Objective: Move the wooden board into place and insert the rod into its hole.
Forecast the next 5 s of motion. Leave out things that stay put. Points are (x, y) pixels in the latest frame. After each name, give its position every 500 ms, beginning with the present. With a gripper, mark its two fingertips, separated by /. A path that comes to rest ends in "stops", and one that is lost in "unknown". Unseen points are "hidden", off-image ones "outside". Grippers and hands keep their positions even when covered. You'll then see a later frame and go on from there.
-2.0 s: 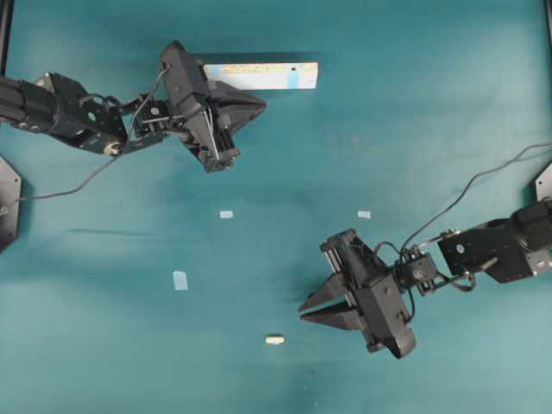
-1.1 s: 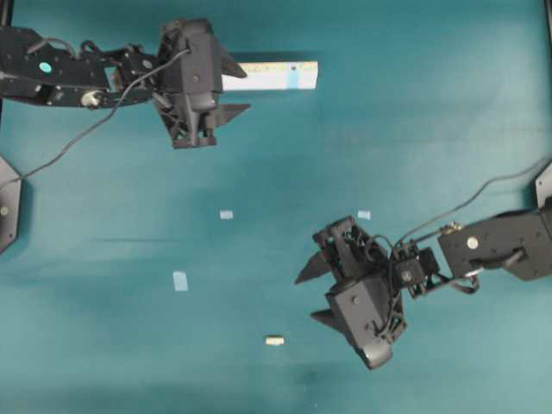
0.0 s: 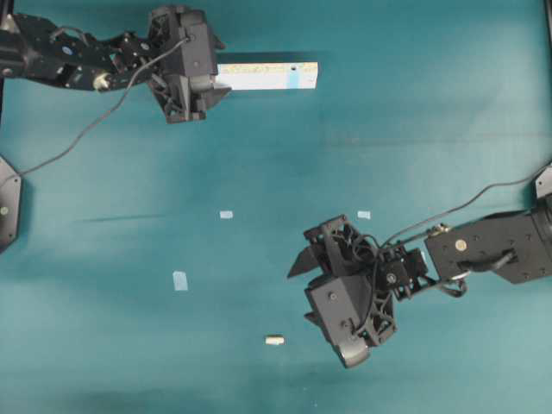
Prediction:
white wooden board with holes: (241, 76) (243, 77) (245, 77) (252, 92) (264, 130) (288, 177) (298, 200) (298, 204) (298, 205) (299, 205) (302, 206)
robot's left gripper: (220, 42)/(227, 93) (226, 45)/(234, 94) (236, 65)/(239, 90) (238, 84)/(239, 100) (253, 131)/(254, 148) (283, 188)/(283, 204) (285, 196)/(285, 212) (280, 199)/(281, 215) (286, 199)/(287, 215) (284, 200)/(284, 216) (289, 200)/(290, 216)

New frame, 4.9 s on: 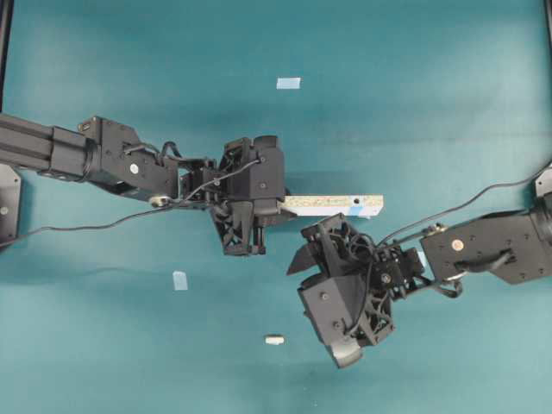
robot's left gripper: (289, 199)/(290, 216) (283, 206)/(283, 222) (287, 206)/(287, 223) (282, 198)/(282, 229) (279, 187)/(279, 234) (258, 186)/(258, 233) (238, 184)/(237, 231) (241, 188)/(240, 236) stops
robot's right gripper: (301, 327)/(283, 275) (301, 327)/(283, 275) (301, 327)/(283, 275) (301, 327)/(282, 275) (296, 327)/(279, 275) (281, 336)/(277, 279) (247, 372)/(249, 318) (252, 362)/(256, 316) (247, 356)/(253, 312) (245, 351)/(251, 315) (249, 358)/(253, 322)

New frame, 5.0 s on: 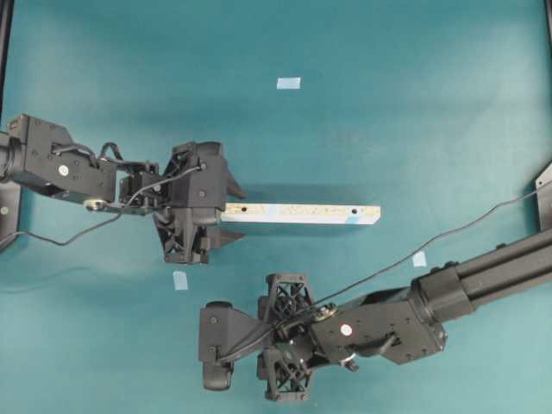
short wooden rod: hidden hidden hidden hidden (301, 224) (317, 206) (348, 205) (356, 205) (348, 206) stops
robot's left gripper: (240, 191)/(238, 239) (240, 191)/(238, 239) (240, 191)/(238, 239) (240, 191)/(238, 239) (240, 191)/(238, 239) (256, 185)/(257, 231) (258, 181)/(259, 227) stops
robot's right gripper: (249, 358)/(253, 322) (252, 342)/(253, 336) (240, 335)/(240, 330) (247, 285)/(247, 279) (295, 224)/(296, 218) (314, 209)/(314, 204) (355, 208)/(354, 203) (365, 203)/(364, 198) (349, 207)/(348, 202) stops

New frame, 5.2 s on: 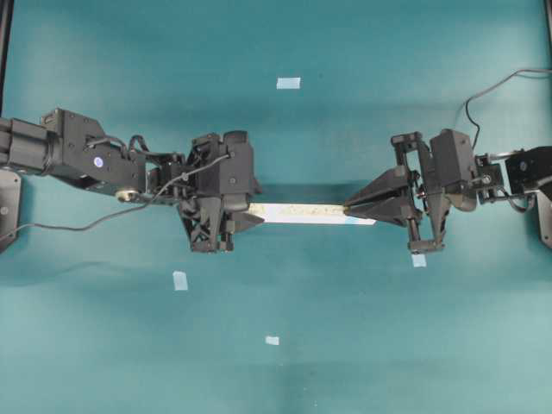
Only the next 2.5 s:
robot's right gripper: (349, 210)/(348, 205) (350, 210)/(349, 205) (360, 211)/(359, 206) (361, 219)/(360, 214) (359, 216)/(358, 212) (361, 233)/(358, 189)

